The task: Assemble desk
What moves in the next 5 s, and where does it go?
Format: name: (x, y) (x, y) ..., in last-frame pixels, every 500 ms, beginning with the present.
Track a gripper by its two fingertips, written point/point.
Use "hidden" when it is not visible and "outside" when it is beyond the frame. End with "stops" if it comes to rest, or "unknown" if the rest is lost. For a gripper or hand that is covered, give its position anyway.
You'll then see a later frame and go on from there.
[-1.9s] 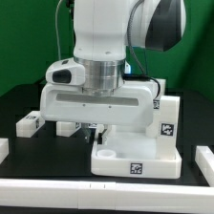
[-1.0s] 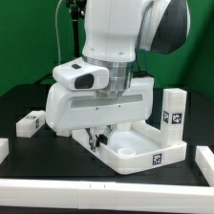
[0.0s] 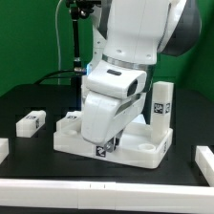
white desk top with legs: (116, 137) (114, 136) (120, 140) (125, 146) (134, 154) (141, 158) (143, 159) stops
gripper: (110, 149)/(112, 148) (124, 151)/(125, 150) (133, 156)/(133, 154) (137, 161)/(137, 159) (147, 171)/(147, 169) (156, 175)/(156, 173) (161, 175)/(159, 167) (151, 140)/(150, 127) (143, 139)/(145, 125) (111, 134)/(133, 127) (99, 131)/(135, 132)

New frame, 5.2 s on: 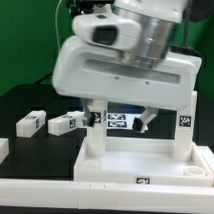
gripper: (90, 124)/(132, 129) (33, 123)/(76, 126) (22, 119)/(64, 124) (9, 116)/(44, 121) (2, 112)/(33, 117) (9, 109)/(34, 114) (21, 111)/(43, 116) (26, 107)/(47, 113) (33, 110)/(55, 116) (36, 112)/(58, 117) (38, 114)/(61, 120)

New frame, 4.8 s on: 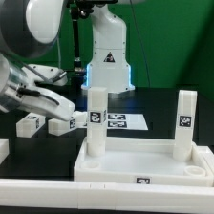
white desk leg: (66, 123) (66, 123) (66, 123) (69, 123) stops
gripper: (37, 113)/(60, 118) (42, 117)/(65, 123) (44, 120)/(66, 126) (49, 123)/(65, 128) (56, 126)/(56, 126) (54, 125)/(54, 125) (48, 123)/(68, 125) (47, 124)/(71, 126) (52, 124)/(76, 127) stops

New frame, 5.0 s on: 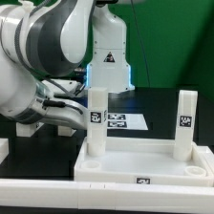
white desk leg: (71, 123) (71, 123) (66, 121) (62, 115) (58, 106) (52, 112) (47, 108) (47, 104) (70, 101) (120, 104) (156, 111)
gripper: (53, 124)/(76, 127) (59, 125)/(70, 126) (51, 122)/(62, 123) (47, 113)/(59, 114) (42, 104)/(56, 104) (38, 103)/(52, 103) (36, 93)/(51, 93) (40, 81)/(56, 82) (50, 78)/(67, 78) (122, 80)/(141, 80) (140, 87)/(160, 86)

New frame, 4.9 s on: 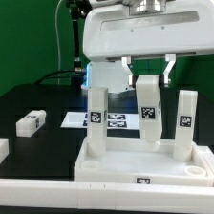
white desk leg: (149, 111) (182, 111) (189, 111) (194, 117) (202, 124) (203, 131) (203, 135) (204, 136) stops
gripper: (140, 87)/(159, 86) (175, 85)/(196, 84) (180, 84)/(201, 84) (189, 93)/(210, 93) (196, 95)/outside (196, 103)/outside (197, 109)/outside (197, 109)/outside (184, 109)/outside (183, 97)/outside (182, 94)/outside

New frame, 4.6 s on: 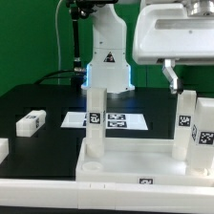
white desk top with legs: (143, 160) (143, 160) (143, 160) (143, 160) (143, 160) (143, 160) (143, 159) (145, 161) (145, 162) (145, 165) (145, 165)
gripper: (184, 92)/outside (180, 97)/outside (183, 103)/outside (187, 106)/outside (201, 108)/outside (201, 108)/outside (197, 107)/outside (198, 107)/outside (199, 108)/(212, 113) outside (206, 108)/outside

